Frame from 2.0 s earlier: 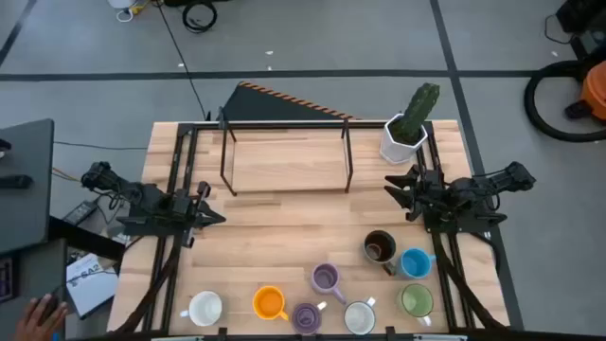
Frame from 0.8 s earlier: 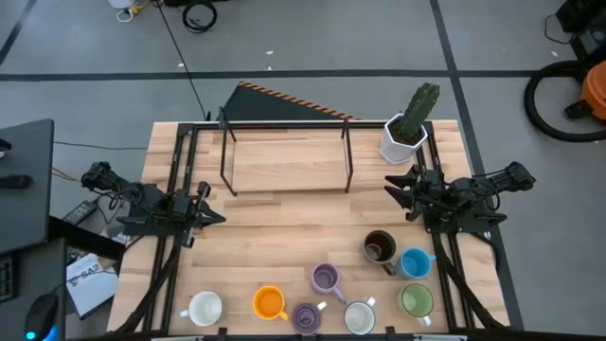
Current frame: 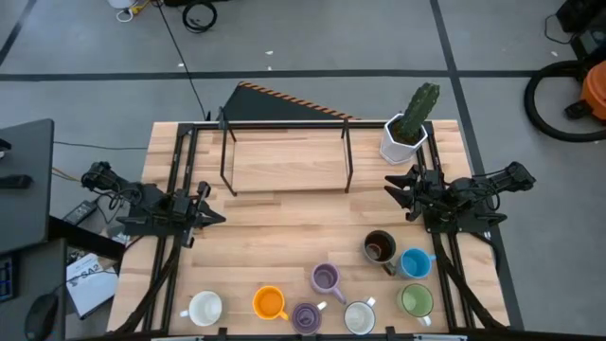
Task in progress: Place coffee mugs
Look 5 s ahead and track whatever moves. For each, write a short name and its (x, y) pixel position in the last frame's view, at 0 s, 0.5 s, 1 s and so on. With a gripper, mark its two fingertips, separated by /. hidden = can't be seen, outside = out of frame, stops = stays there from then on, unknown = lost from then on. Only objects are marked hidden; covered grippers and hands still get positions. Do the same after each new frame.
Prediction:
robot's left gripper: (225, 220)/(225, 220) (221, 216)/(221, 216) (226, 215)/(226, 215) (238, 237)/(237, 240) (238, 247)/(237, 254) (248, 263)/(249, 270) (253, 277)/(254, 283) (254, 293)/(251, 298) (259, 297)/(252, 301) (260, 302)/(250, 305) (257, 302)/(253, 303)
robot's right gripper: (384, 186)/(385, 177) (385, 185)/(386, 176) (388, 178)/(389, 170) (388, 189)/(387, 178) (372, 192)/(374, 180) (357, 195)/(360, 182) (350, 201)/(353, 187) stops

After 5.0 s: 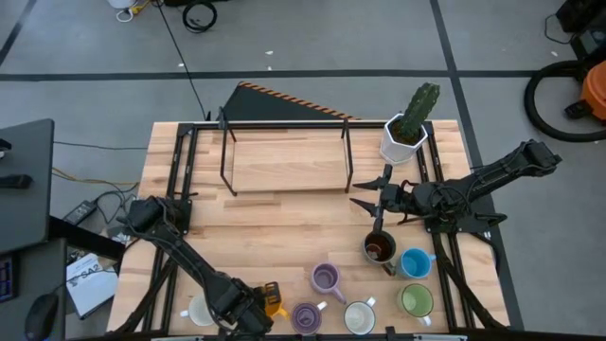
orange mug: (268, 302) (267, 284) (265, 246) (254, 191) (255, 160) (252, 144) (249, 143) (249, 144) (246, 142) (243, 141) hidden
robot's left gripper: (257, 302)/(253, 303) (251, 301)/(251, 301) (259, 272)/(259, 273) (253, 206)/(253, 206) (255, 161)/(255, 161) (252, 151)/(253, 151) (251, 151)/(251, 151) (254, 153)/(254, 154) (249, 149)/(249, 149) (248, 151)/(249, 153) (249, 150)/(251, 156)

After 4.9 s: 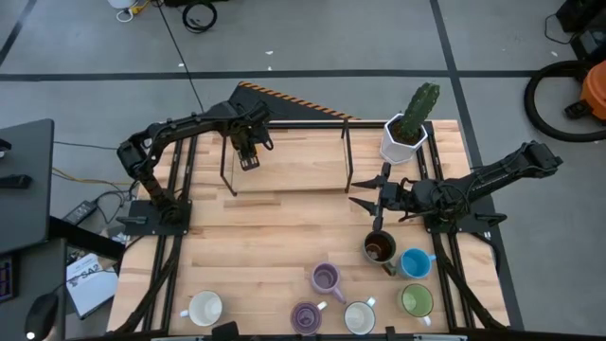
white mug: (204, 309) (204, 309) (204, 309) (204, 309) (204, 309) (204, 309) (204, 309) (205, 309) (210, 307) (220, 285) (235, 238)
robot's left gripper: (249, 151)/(250, 156) (253, 143)/(256, 153) (265, 139)/(267, 150) (260, 228)/(259, 238) (232, 280)/(233, 292) (213, 313)/(214, 325) (201, 328)/outside (200, 324)/(197, 336) (208, 319)/(206, 326) (221, 308)/(221, 308) (252, 246)/(253, 247)

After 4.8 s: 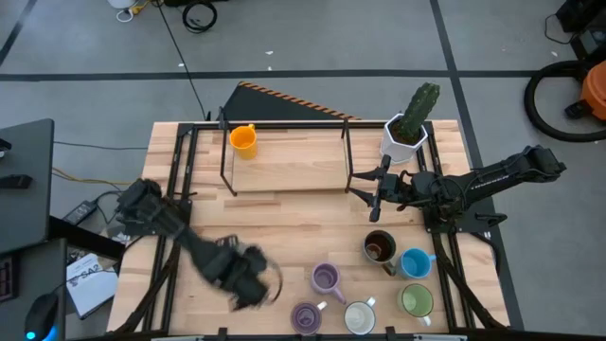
white mug: (230, 256) (241, 211) (248, 179) (247, 170) stops
robot's left gripper: (239, 273)/(240, 273) (262, 211)/(263, 212) (258, 180)/(259, 181) (258, 168)/(259, 169) (258, 167)/(259, 168) (257, 168)/(262, 171) (251, 167)/(256, 170) (255, 154)/(261, 158) (260, 147)/(267, 155) (251, 167)/(258, 177) (252, 216)/(255, 226)
robot's right gripper: (347, 188)/(350, 175) (347, 189)/(350, 176) (347, 190)/(349, 177) (347, 190)/(349, 177) (347, 191)/(349, 178) (347, 191)/(349, 178) (347, 191)/(349, 178) (347, 192)/(349, 179) (346, 193)/(348, 180) (327, 202)/(329, 190) (322, 218)/(322, 205)

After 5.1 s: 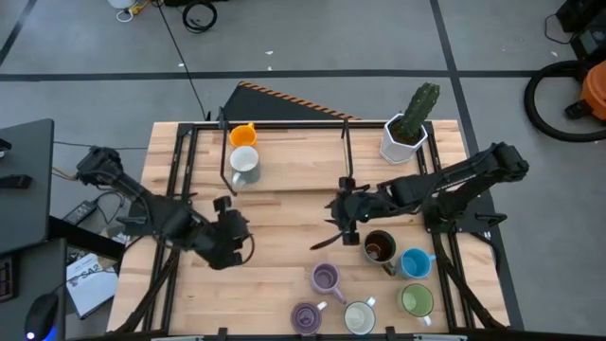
gray mug with dark interior: (380, 250) (380, 250) (380, 250) (378, 248) (363, 239) (342, 228) (320, 212) (303, 192) (292, 176) (291, 171) (293, 169)
robot's left gripper: (250, 222)/(252, 233) (259, 231)/(260, 242) (267, 226)/(269, 237) (274, 217)/(276, 227) (269, 188)/(271, 196) (264, 187)/(265, 196) (251, 194)/(252, 202) (249, 207)/(249, 215) stops
robot's right gripper: (327, 222)/(327, 210) (367, 231)/(364, 218) (375, 237)/(371, 226) (371, 233)/(370, 229) (364, 225)/(363, 222) (343, 211)/(343, 208) (321, 197)/(321, 194) (301, 175)/(301, 172) (294, 160)/(294, 157) stops

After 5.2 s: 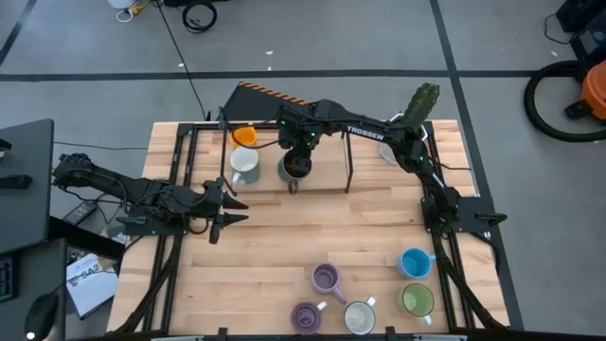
robot's left gripper: (249, 209)/(249, 216) (249, 203)/(249, 211) (250, 195)/(251, 203) (251, 194)/(252, 202) (257, 188)/(260, 194) (261, 201)/(264, 208) (273, 200)/(276, 207) (279, 197)/(281, 204) (282, 202)/(284, 209) (280, 186)/(284, 192) (286, 183)/(290, 189)
robot's right gripper: (297, 155)/(298, 153) (306, 154)/(307, 151) (303, 152)/(304, 146) (300, 148)/(301, 143) (301, 147)/(302, 140) (310, 162)/(310, 155) (324, 168)/(325, 162) (314, 165)/(314, 158) stops

